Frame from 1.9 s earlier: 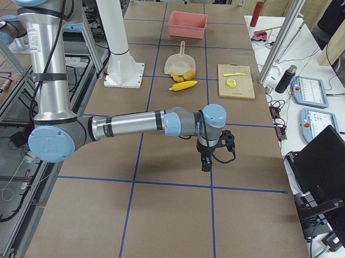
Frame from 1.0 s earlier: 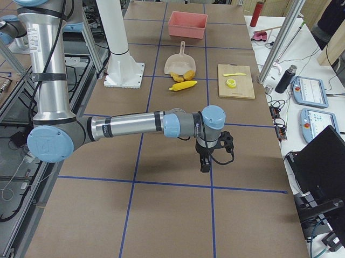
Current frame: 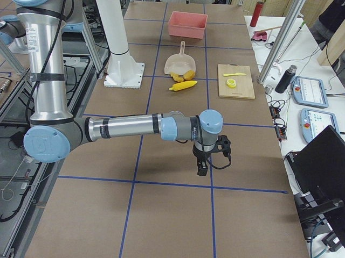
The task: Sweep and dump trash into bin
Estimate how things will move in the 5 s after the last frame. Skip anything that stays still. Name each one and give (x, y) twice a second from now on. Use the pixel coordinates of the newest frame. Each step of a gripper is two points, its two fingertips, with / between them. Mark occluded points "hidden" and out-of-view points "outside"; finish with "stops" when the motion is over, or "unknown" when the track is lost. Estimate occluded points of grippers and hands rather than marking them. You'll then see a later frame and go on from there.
beige hand brush with black bristles: hidden hidden hidden (188, 130) (188, 130) (188, 130) (188, 130) (188, 130) (188, 129) (189, 126) (192, 118)
robot's left gripper: (186, 0)/(187, 4) outside/(188, 4) (187, 0)/(188, 5) (193, 1)/(194, 6) (193, 2)/(193, 7) (191, 2)/(191, 7) (191, 1)/(191, 5) outside/(189, 2) outside/(189, 1) outside outside
robot's right gripper: (196, 156)/(200, 173) (200, 151)/(203, 169) (205, 136)/(209, 152) (194, 109)/(195, 123) (176, 112)/(178, 124) (172, 118)/(175, 130) (173, 123)/(175, 135) (172, 122)/(173, 134) (171, 127)/(171, 131) (172, 126)/(172, 130) (177, 114)/(178, 117)

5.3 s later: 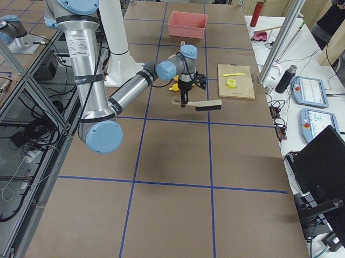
beige hand brush with black bristles: (200, 104) (192, 98) (185, 91) (180, 89) (177, 90) (175, 87) (173, 83) (174, 78) (175, 73) (176, 69) (174, 67)
yellow corn cob: (183, 85) (184, 85) (184, 85) (184, 84) (184, 84) (183, 82) (182, 79) (181, 74) (181, 69) (181, 64) (181, 64)
tan ginger root: (177, 77) (177, 77) (177, 77) (177, 77) (177, 77) (175, 76) (172, 74) (172, 70) (172, 66) (171, 62) (171, 61)
yellow-brown potato: hidden hidden (189, 75) (189, 75) (189, 75) (189, 74) (189, 72) (188, 68) (188, 64) (187, 61) (187, 60)
robot's left gripper: outside outside outside/(192, 1) (194, 14)/(188, 18) (187, 32)/(179, 34) (187, 40)/(177, 42) (188, 44)/(178, 45) (187, 46)/(178, 47) (188, 47)/(179, 47) (187, 46)/(177, 46) (185, 45)/(174, 44)
robot's right gripper: (182, 104)/(183, 108) (182, 95)/(183, 97) (170, 89)/(171, 91) (163, 91)/(164, 93) (163, 91)/(163, 92) (159, 88)/(160, 90) (159, 85)/(160, 87) (161, 80)/(161, 82) (162, 73)/(162, 75) (161, 71)/(161, 73) (160, 69)/(160, 72)

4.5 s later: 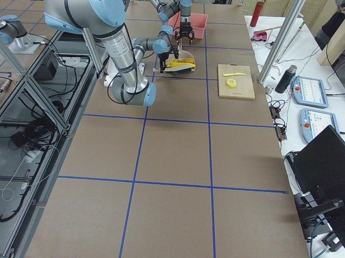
beige hand brush with black bristles: (176, 69) (174, 67) (172, 66) (173, 64) (175, 62) (181, 65) (194, 75) (207, 86) (211, 106) (194, 120) (180, 125)
beige dustpan: (180, 59) (180, 59) (180, 59) (181, 59) (183, 59) (185, 57) (188, 54) (191, 51) (197, 41) (197, 20) (194, 7)
yellow corn cob: (181, 64) (181, 64) (181, 63) (183, 64) (185, 65) (186, 65) hidden hidden (201, 41) (200, 23) (197, 12)
tan ginger root: (171, 62) (171, 61) (171, 60) (173, 60) (176, 60) (178, 59) (180, 57) (182, 55) (189, 45) (190, 22) (188, 9)
yellow-brown potato: (187, 61) (187, 60) (187, 59) (187, 59) (188, 58) (189, 58) hidden hidden (202, 35) (199, 18) (195, 5)
robot's left gripper: (188, 46)/(177, 46) (185, 45)/(175, 44) (184, 45)/(174, 45) (183, 46)/(176, 46) (181, 47)/(178, 47) (182, 47)/(178, 47) (182, 47)/(178, 47) (186, 42)/(182, 42) (192, 25)/(188, 25) (188, 5)/(185, 6) outside
robot's right gripper: (161, 71)/(161, 73) (160, 69)/(160, 72) (159, 65)/(159, 68) (159, 62)/(159, 65) (159, 59)/(159, 62) (159, 57)/(159, 60) (171, 56)/(170, 59) (188, 81)/(188, 85) (189, 112)/(189, 116) (171, 114)/(170, 118) (156, 121)/(155, 125)

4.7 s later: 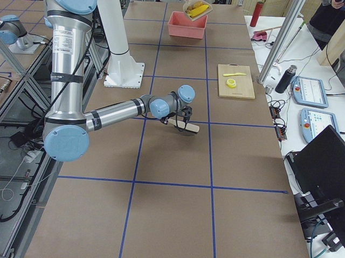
beige hand brush with black bristles: (181, 125) (178, 125) (175, 125) (172, 125) (171, 125) (170, 125) (170, 125) hidden hidden hidden hidden
beige dustpan: (196, 7) (192, 6) (187, 6) (183, 5) (181, 4) (182, 4) (187, 5) (186, 18) (184, 36) (181, 55) (181, 60)
yellow corn cob: (199, 10) (196, 14) (193, 18) (190, 21) hidden hidden (193, 27) stops
tan ginger root: (190, 9) (186, 10) (182, 10) (179, 12) (180, 20) (180, 25) (180, 25) hidden hidden hidden hidden
yellow-brown potato: (197, 5) (193, 6) (190, 7) (188, 9) (197, 20) (202, 26) stops
robot's left gripper: outside/(180, 1) outside outside outside outside outside outside (187, 6)/(184, 7) (186, 28)/(182, 28) (183, 45)/(179, 45) (184, 49)/(180, 49)
robot's right gripper: (161, 118)/(160, 122) (154, 123)/(153, 126) (154, 123)/(153, 126) (156, 120)/(155, 123) (156, 118)/(154, 124) (160, 115)/(157, 127) (185, 113)/(182, 125) (204, 126)/(205, 141) (204, 153)/(205, 170) (203, 154)/(205, 171) (201, 156)/(202, 173)

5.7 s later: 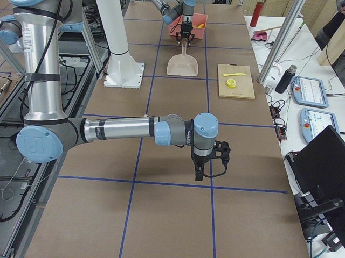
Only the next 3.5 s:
robot's left gripper: (186, 49)/(179, 48) (194, 41)/(184, 41) (201, 22)/(191, 23) (195, 6)/(189, 10) outside/(188, 1) outside outside outside
robot's right gripper: (198, 160)/(198, 178) (197, 161)/(196, 179) (194, 163)/(194, 182) (194, 164)/(194, 183) (193, 165)/(193, 183) stops

